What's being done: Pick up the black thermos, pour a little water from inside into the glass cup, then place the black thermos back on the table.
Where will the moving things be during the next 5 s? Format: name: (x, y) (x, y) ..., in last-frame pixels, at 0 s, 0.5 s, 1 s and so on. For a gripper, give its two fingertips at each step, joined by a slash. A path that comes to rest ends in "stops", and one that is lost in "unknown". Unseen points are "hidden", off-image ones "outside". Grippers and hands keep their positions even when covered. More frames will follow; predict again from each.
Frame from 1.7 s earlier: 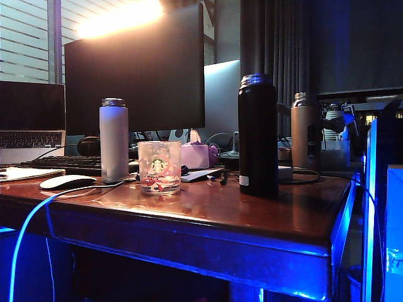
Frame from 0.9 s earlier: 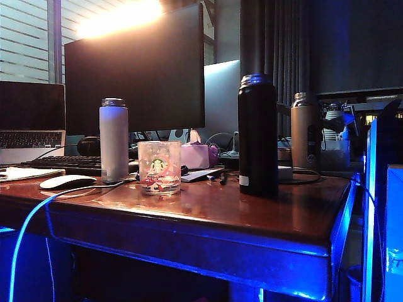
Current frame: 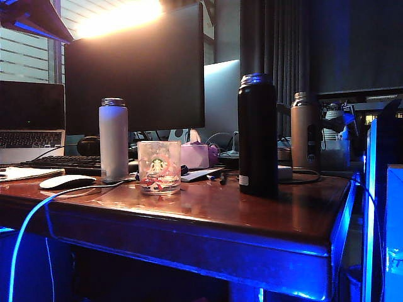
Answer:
robot's left gripper: (70, 41)/(71, 41) (68, 50)/(69, 50) (66, 53)/(68, 53) (66, 53)/(68, 53) (67, 51)/(69, 51) stops
robot's right gripper: outside outside outside (361, 51)/(362, 52) (283, 110)/(283, 110) (271, 125)/(298, 124) (256, 130)/(292, 130) (252, 123)/(288, 124) (240, 135)/(277, 135) (240, 131)/(276, 130) (237, 135)/(273, 134)

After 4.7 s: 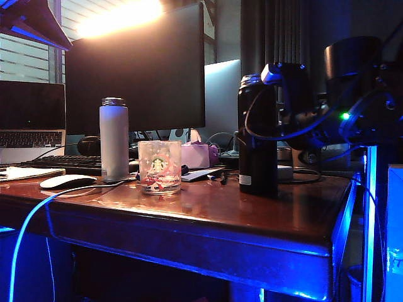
black thermos: (258, 135) (258, 135) (257, 135) (257, 134) (256, 131) (245, 124) (224, 117) (223, 115) (219, 117) (217, 124) (210, 123)
robot's right gripper: (238, 138)/(274, 137) (237, 135)/(273, 134) (237, 134)/(267, 134) (238, 134)/(265, 134) (238, 132)/(265, 131) (226, 118)/(253, 120) (208, 108)/(235, 108) (205, 117)/(231, 113) (200, 117)/(225, 112) (196, 128)/(220, 117) (191, 127)/(215, 114)

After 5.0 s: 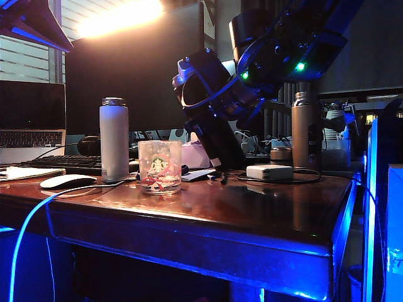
black thermos: (210, 123) (212, 132) (212, 135) (213, 139) (213, 139) (214, 137) (213, 133) (213, 133) (211, 131) (212, 124) (212, 118)
robot's left gripper: (69, 50)/(71, 50) (69, 50)/(71, 50) (67, 56)/(68, 56) (79, 45)/(80, 44) (78, 46)/(79, 45) (75, 48)/(76, 48) stops
robot's right gripper: (191, 127)/(215, 114) (195, 139)/(216, 122) (196, 139)/(216, 122) (197, 146)/(215, 126) (199, 148)/(215, 127) (201, 149)/(214, 124) (201, 145)/(211, 119) (203, 145)/(211, 118) (201, 145)/(208, 117) (204, 143)/(207, 115) (204, 134)/(206, 105)

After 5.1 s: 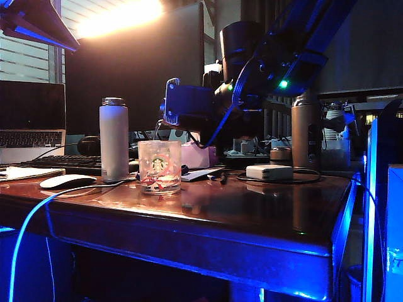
black thermos: (212, 117) (212, 117) (212, 117) (215, 120) (217, 123) (220, 125) (218, 126) stops
robot's right gripper: (204, 134)/(206, 105) (204, 134)/(206, 105) (204, 134)/(206, 105) (205, 134)/(211, 106) (205, 133)/(218, 108) (205, 129)/(226, 110) (203, 132)/(229, 121) (203, 132)/(231, 127) (202, 132)/(231, 129) stops

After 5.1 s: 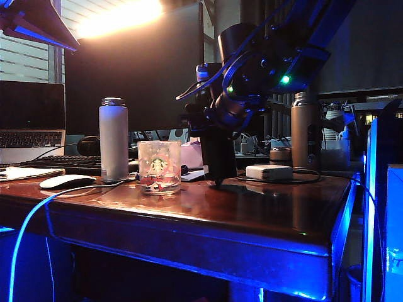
black thermos: (216, 129) (213, 130) (210, 134) (210, 133) (212, 124) (213, 117) (213, 121) (212, 131) (212, 134) stops
robot's right gripper: (199, 132)/(228, 130) (196, 133)/(227, 131) (189, 135)/(226, 133) (190, 126)/(221, 123) (193, 124)/(219, 121) (195, 104)/(222, 101) (189, 110)/(216, 110) (189, 121)/(216, 122) (186, 126)/(217, 126) (177, 110)/(214, 112) (179, 81)/(217, 83)

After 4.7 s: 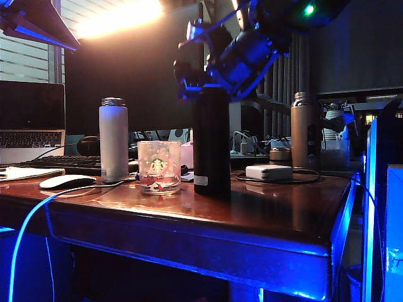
robot's left gripper: (76, 48)/(77, 48) (76, 48)/(77, 48) (76, 37)/(76, 37) outside outside outside outside outside outside outside outside
robot's right gripper: (177, 101)/(214, 103) (183, 63)/(221, 66) outside outside outside outside outside outside outside stops

